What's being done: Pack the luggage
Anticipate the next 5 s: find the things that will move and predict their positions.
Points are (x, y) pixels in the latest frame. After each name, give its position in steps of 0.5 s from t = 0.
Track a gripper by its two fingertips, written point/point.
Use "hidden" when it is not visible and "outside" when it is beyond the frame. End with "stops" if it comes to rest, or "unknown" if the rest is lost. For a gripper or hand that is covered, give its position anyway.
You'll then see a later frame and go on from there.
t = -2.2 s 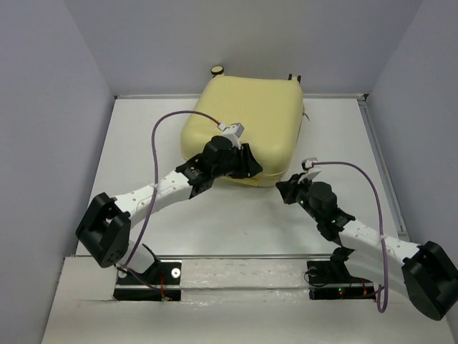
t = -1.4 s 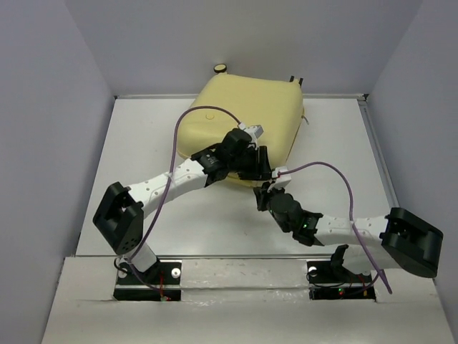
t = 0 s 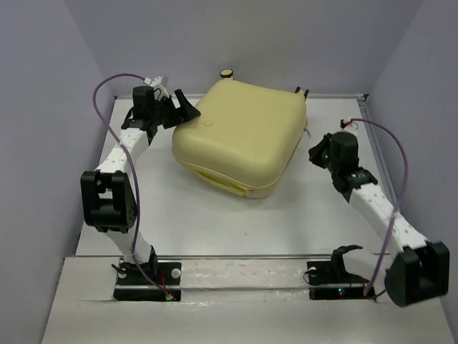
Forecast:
yellow hard-shell suitcase: (241, 137) (248, 135) (234, 138) (228, 140) (228, 140) (229, 140) (230, 140) (233, 141) (229, 138) (228, 145) (227, 147)
robot's left gripper: (185, 120)/(201, 114) (194, 139)/(212, 135) (210, 155)/(230, 154) (167, 127)/(188, 119) (153, 121)/(167, 106) (161, 109)/(172, 94) (168, 92)/(169, 90) (170, 88)/(171, 86) (165, 46)/(166, 44) (156, 78)/(157, 76) (150, 95)/(160, 78)
robot's right gripper: (308, 149)/(308, 149) (296, 133)/(297, 134) (277, 106)/(289, 113) (293, 117)/(296, 118) (285, 151)/(296, 152) (273, 168)/(285, 166) (274, 179)/(286, 175) (275, 179)/(288, 175) (274, 178)/(288, 176) (277, 178)/(292, 175) (291, 175)/(295, 175)

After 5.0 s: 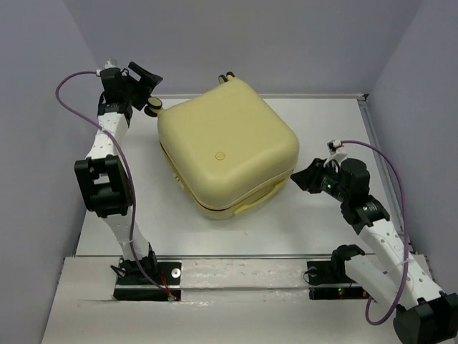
yellow hard-shell suitcase: (227, 147) (227, 147) (227, 147) (225, 145) (225, 145) (225, 145) (224, 144) (221, 143) (218, 143) (223, 144) (225, 145)
robot's left gripper: (150, 95)/(160, 78) (138, 123)/(149, 112) (166, 177)/(170, 174) (178, 190)/(181, 188) (180, 192)/(181, 191) (190, 200)/(191, 199) (194, 203)/(195, 202) (197, 205)/(198, 205) (194, 203)/(195, 202) (192, 211)/(203, 206) (212, 216)/(223, 213)
robot's right gripper: (291, 175)/(295, 175) (294, 176)/(300, 177) (289, 174)/(295, 174) (284, 172)/(291, 170) (286, 169)/(287, 168) (286, 166)/(293, 164) (287, 164)/(289, 164) (282, 167)/(282, 167) (256, 195)/(256, 195) (265, 196)/(265, 196) (269, 195)/(269, 195)

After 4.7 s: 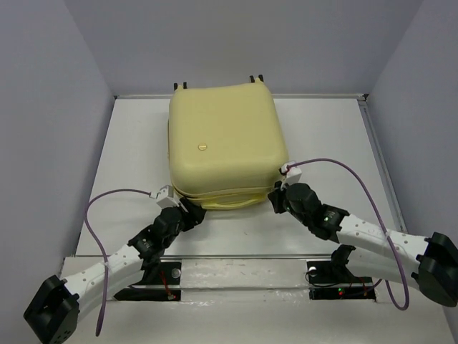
yellow hard-shell suitcase: (225, 145) (224, 145) (223, 146) (223, 146) (223, 145) (223, 145) (223, 145) (227, 143) (234, 138) stops
robot's left gripper: (195, 213)/(206, 208) (220, 207)/(228, 206) (222, 219)/(232, 215) (222, 210)/(233, 204) (234, 208)/(239, 205) (241, 205)/(242, 205) (211, 207)/(218, 197) (215, 201)/(219, 196) (225, 193)/(229, 189) (228, 196)/(233, 191) (210, 198)/(221, 191)
robot's right gripper: (266, 196)/(266, 196) (265, 198)/(265, 198) (264, 198)/(264, 198) (264, 199)/(264, 199) (262, 202)/(262, 202) (261, 202)/(261, 202) (261, 203)/(261, 203) (262, 202)/(262, 202) (237, 195)/(237, 195) (223, 197)/(223, 197) (250, 196)/(269, 187)

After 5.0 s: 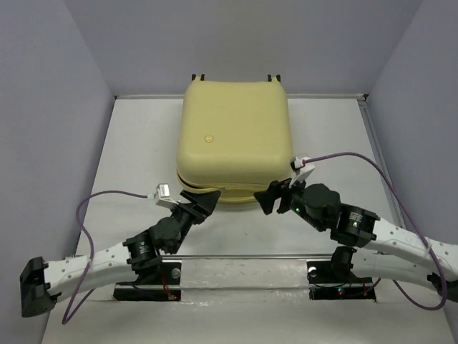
yellow hard-shell suitcase: (235, 140) (235, 140) (234, 141) (235, 143) (237, 149) (233, 153) stops
robot's left gripper: (208, 198)/(219, 190) (164, 130)/(184, 117) (155, 152)/(167, 137) (167, 167)/(177, 151) (206, 207)/(224, 198) (168, 158)/(187, 146) (148, 139)/(167, 123) (155, 135)/(166, 119) (166, 122)/(168, 114) (163, 105)/(166, 95) (158, 126)/(163, 115)
robot's right gripper: (255, 191)/(273, 183) (304, 140)/(307, 141) (291, 145)/(307, 149) (285, 140)/(300, 144) (284, 119)/(298, 121) (273, 107)/(287, 109) (279, 121)/(295, 122) (279, 138)/(295, 134) (273, 143)/(288, 137) (271, 158)/(286, 151) (275, 164)/(287, 160)

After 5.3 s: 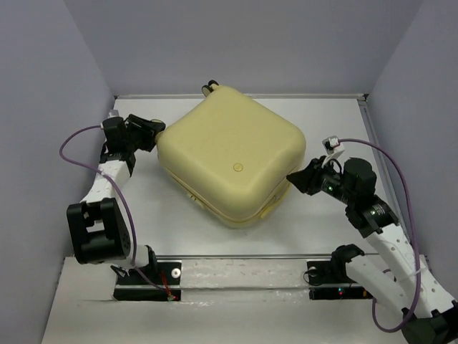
yellow hard-shell suitcase: (232, 155) (232, 155) (230, 154) (228, 153) (227, 152) (226, 152) (230, 148) (242, 139) (248, 141) (248, 149) (248, 149)
robot's left gripper: (160, 135)/(164, 124) (141, 133)/(154, 116) (175, 171)/(177, 170) (196, 199)/(196, 199) (214, 215)/(214, 215) (221, 222)/(221, 222) (225, 217)/(225, 217) (235, 204)/(235, 204) (202, 183)/(223, 181) (168, 138)/(185, 126) (173, 125)/(187, 111)
robot's right gripper: (286, 176)/(289, 175) (271, 204)/(280, 200) (271, 203)/(278, 200) (271, 195)/(278, 191) (266, 194)/(275, 188) (261, 197)/(264, 193) (260, 203)/(260, 203) (239, 215)/(239, 215) (241, 219)/(241, 219) (235, 229)/(235, 228) (235, 230)/(235, 230)

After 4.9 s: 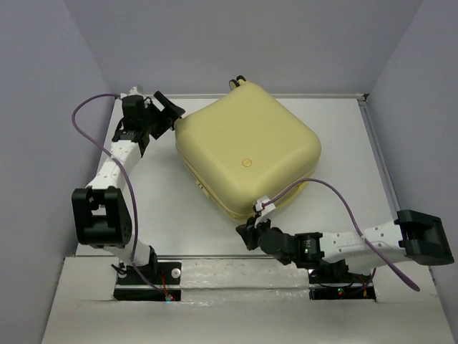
yellow hard-shell suitcase: (248, 149) (248, 149) (242, 150) (227, 151) (220, 155) (230, 152) stops
robot's left gripper: (169, 125)/(184, 111) (179, 123)/(189, 110) (181, 121)/(186, 111) (152, 153)/(155, 143) (143, 171)/(146, 160) (162, 178)/(166, 169) (157, 156)/(162, 147) (159, 165)/(164, 155) (160, 167)/(164, 157) (161, 167)/(165, 158) (162, 171)/(166, 161)
robot's right gripper: (235, 230)/(235, 229) (235, 230)/(235, 230) (236, 230)/(236, 230) (257, 214)/(257, 214) (231, 219)/(231, 219) (251, 193)/(251, 193) (255, 196)/(267, 190) (277, 212)/(286, 211) (277, 198)/(291, 196) (276, 195)/(282, 193) (277, 195)/(277, 195)

